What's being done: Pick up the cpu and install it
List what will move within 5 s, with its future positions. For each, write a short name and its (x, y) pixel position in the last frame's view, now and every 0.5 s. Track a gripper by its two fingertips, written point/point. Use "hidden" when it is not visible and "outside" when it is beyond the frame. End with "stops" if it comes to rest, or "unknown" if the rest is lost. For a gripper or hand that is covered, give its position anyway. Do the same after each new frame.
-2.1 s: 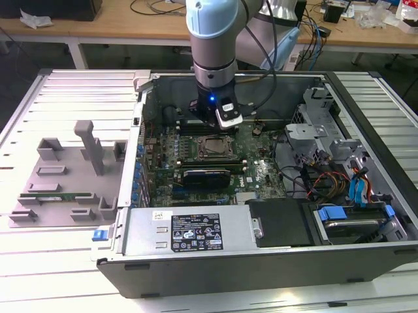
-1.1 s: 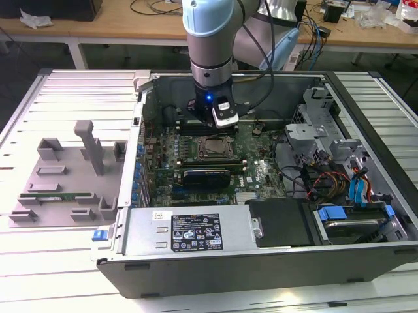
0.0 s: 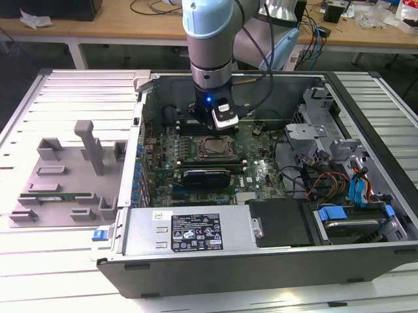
gripper: (217, 135)/(217, 135) (218, 135)/(218, 135) (220, 135)/(219, 135) (220, 133)/(220, 133) (220, 128)/(220, 128) (220, 136)/(219, 136) (219, 139)/(219, 139) (218, 142)/(217, 142) stops

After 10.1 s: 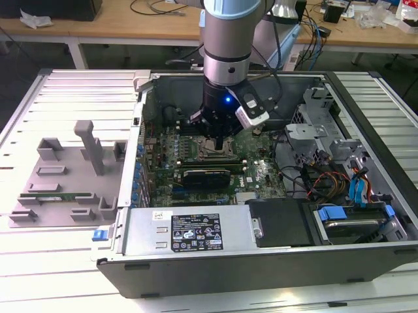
gripper: (219, 148)/(218, 148) (219, 149)/(219, 149) (219, 150)/(219, 150) (216, 153)/(216, 153) (213, 154)/(213, 154) stops

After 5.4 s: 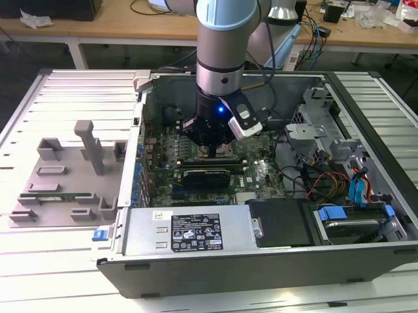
gripper: (212, 156)/(212, 156) (212, 156)/(212, 156) (212, 157)/(212, 157) (212, 158)/(212, 158) (212, 158)/(212, 158) (212, 158)/(212, 158) (208, 158)/(208, 158) (206, 158)/(205, 158) stops

